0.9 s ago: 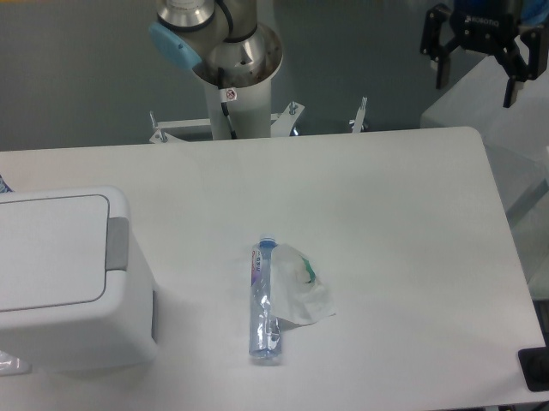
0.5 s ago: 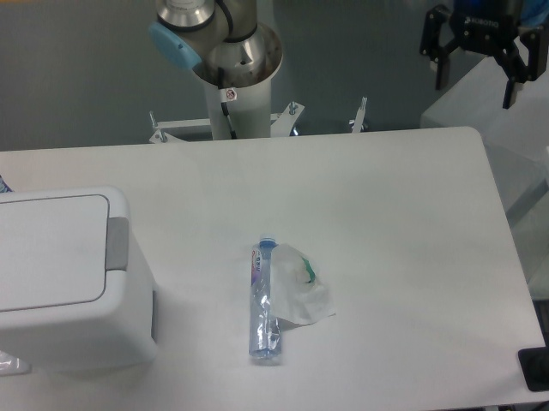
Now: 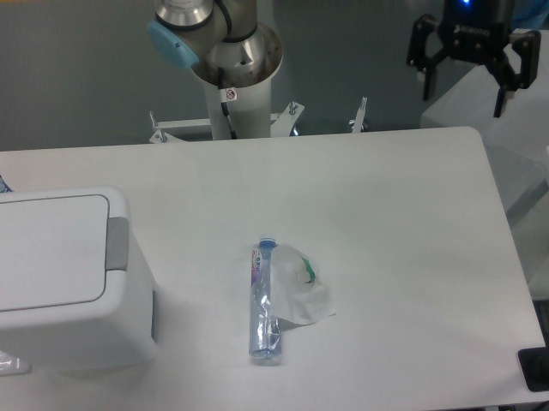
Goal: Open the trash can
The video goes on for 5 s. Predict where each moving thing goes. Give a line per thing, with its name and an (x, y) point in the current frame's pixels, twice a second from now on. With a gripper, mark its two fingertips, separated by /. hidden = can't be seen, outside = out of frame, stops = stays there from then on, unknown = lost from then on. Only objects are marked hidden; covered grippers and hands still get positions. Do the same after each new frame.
gripper: (484, 131)/(417, 117) (450, 159)/(379, 146) (394, 207)/(317, 200) (308, 227)/(235, 223) (249, 248)/(178, 247) (208, 259)/(139, 261) (190, 260)/(123, 262) (186, 262)/(119, 265) (185, 264)/(118, 268) stops

